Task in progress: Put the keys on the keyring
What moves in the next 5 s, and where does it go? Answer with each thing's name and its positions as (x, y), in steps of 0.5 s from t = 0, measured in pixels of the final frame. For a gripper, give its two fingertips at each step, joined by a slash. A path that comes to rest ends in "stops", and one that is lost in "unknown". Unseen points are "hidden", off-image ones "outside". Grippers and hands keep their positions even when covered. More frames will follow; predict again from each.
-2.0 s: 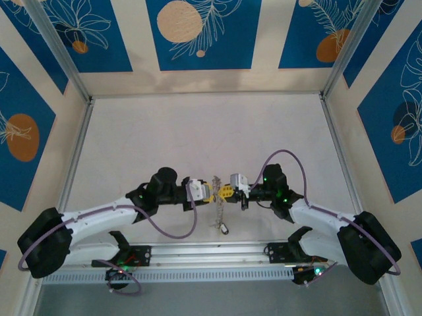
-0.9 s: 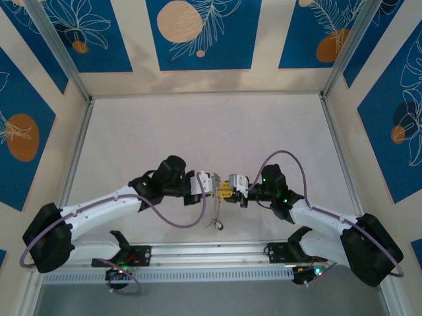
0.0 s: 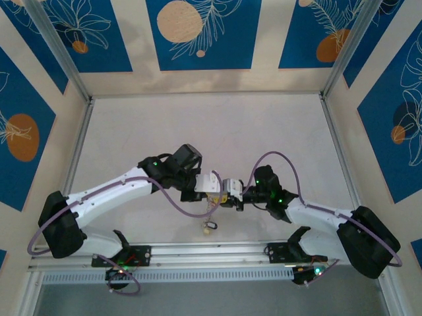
large metal keyring with keys: (212, 202) (211, 200) (212, 199) (209, 196) (209, 197) (208, 196) stops
key with black tag: (211, 226) (210, 225) (214, 225) (205, 221) (204, 221) (206, 222) (200, 223) (200, 223) (201, 223) (203, 221) (202, 220)
robot's right gripper: (214, 199)/(214, 194) (212, 195)/(212, 191) (211, 192)/(211, 192) (210, 189)/(210, 188) (209, 190)/(209, 189) (210, 192)/(211, 188) (209, 195)/(210, 188) (206, 192)/(206, 189) (206, 190)/(206, 190) (207, 190)/(207, 189) (209, 192)/(209, 184)

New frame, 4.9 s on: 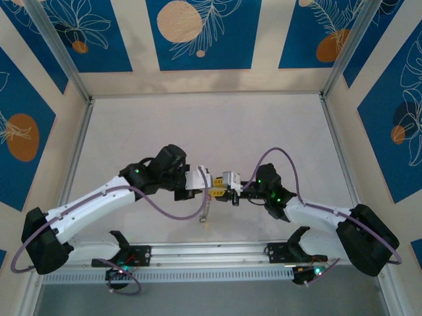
robot's left gripper: (204, 187)/(204, 187) (204, 191)/(204, 191) (203, 191)/(203, 191) (203, 190)/(203, 192) (201, 190)/(201, 190) (201, 194)/(201, 194) (200, 194)/(200, 194) (198, 192)/(198, 194) stops
robot's right gripper: (209, 191)/(209, 185) (208, 190)/(208, 186) (206, 191)/(206, 190) (205, 190)/(205, 189) (206, 193)/(206, 188) (205, 194)/(205, 190) (203, 194)/(203, 189) stops

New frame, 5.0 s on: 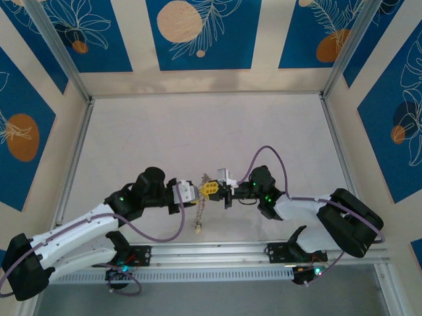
key with black tag: (198, 225) (200, 225) (200, 225) (200, 221) (200, 220) (199, 222) (199, 224) (212, 223) (203, 227) (195, 223) (193, 230)
robot's left gripper: (198, 192)/(199, 197) (198, 190)/(199, 195) (200, 192)/(200, 192) (200, 187)/(200, 187) (198, 189)/(198, 189) (202, 191)/(202, 191) (203, 192)/(203, 192) (198, 190)/(198, 197) (201, 194)/(201, 194) (198, 191)/(198, 191) (197, 194)/(197, 194)

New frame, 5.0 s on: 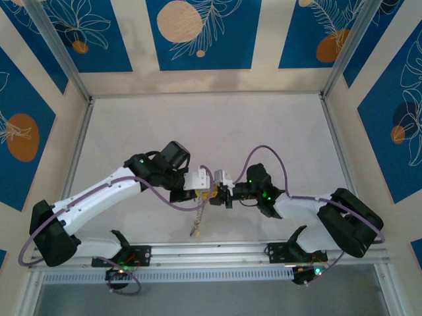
key with black tag: (193, 230) (199, 223) (201, 224) (203, 225) (207, 220) (212, 214) (200, 215) (204, 223) (206, 226) stops
robot's left gripper: (197, 194)/(197, 194) (198, 196)/(198, 196) (196, 196)/(196, 201) (197, 191)/(198, 196) (198, 190)/(198, 190) (198, 191)/(198, 191) (196, 190)/(196, 196) (189, 183)/(191, 192) (195, 188)/(197, 193) (197, 191)/(197, 191) (198, 195)/(198, 195)
robot's right gripper: (202, 196)/(202, 191) (201, 195)/(201, 194) (202, 193)/(202, 193) (202, 192)/(202, 191) (201, 190)/(201, 189) (200, 184)/(200, 184) (199, 184)/(200, 183) (200, 185)/(200, 185) (199, 189)/(199, 188) (199, 191)/(199, 190) (200, 193)/(200, 193)

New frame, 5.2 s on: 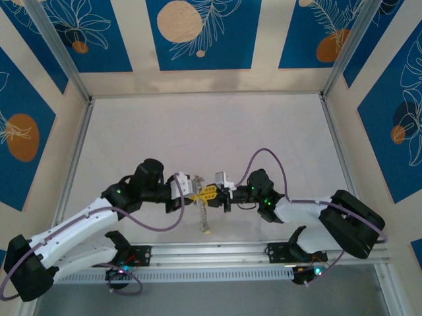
key with black tag: (204, 228) (200, 227) (197, 226) (197, 226) (200, 228) (204, 229) (204, 230) (203, 231) (200, 231) (197, 231) (195, 226)
robot's left gripper: (197, 196)/(197, 196) (195, 194)/(195, 194) (196, 196)/(196, 196) (197, 196)/(197, 197) (194, 196)/(194, 202) (194, 196)/(195, 204) (198, 196)/(200, 207) (199, 196)/(201, 203) (195, 201)/(195, 201) (197, 199)/(197, 199) (201, 194)/(201, 194)
robot's right gripper: (200, 197)/(200, 194) (203, 200)/(204, 193) (201, 200)/(202, 195) (200, 196)/(200, 195) (200, 194)/(200, 193) (201, 195)/(201, 195) (201, 195)/(201, 195) (201, 197)/(201, 196) (203, 198)/(203, 198) (204, 200)/(204, 199) (211, 200)/(212, 189)

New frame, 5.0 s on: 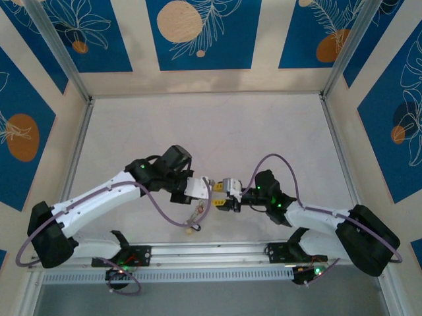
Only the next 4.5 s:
large metal keyring with keys: (202, 204) (200, 193) (206, 180) (227, 174) (223, 171) (213, 167) (206, 165) stops
key with black tag: (195, 226) (193, 217) (195, 205) (212, 201) (212, 196) (207, 189) (204, 185) (201, 184) stops
robot's left gripper: (201, 194)/(201, 194) (201, 181)/(201, 181) (202, 168)/(202, 168) (224, 161)/(224, 161) (219, 151)/(219, 151) (199, 155)/(199, 155) (190, 150)/(189, 154) (171, 133)/(179, 153) (143, 154)/(162, 168) (130, 160)/(153, 167)
robot's right gripper: (211, 200)/(212, 190) (227, 189)/(233, 174) (231, 187)/(246, 167) (245, 175)/(265, 158) (248, 174)/(269, 159) (245, 176)/(266, 161) (244, 177)/(264, 161) (250, 170)/(272, 158) (256, 167)/(278, 160) (258, 156)/(279, 150)

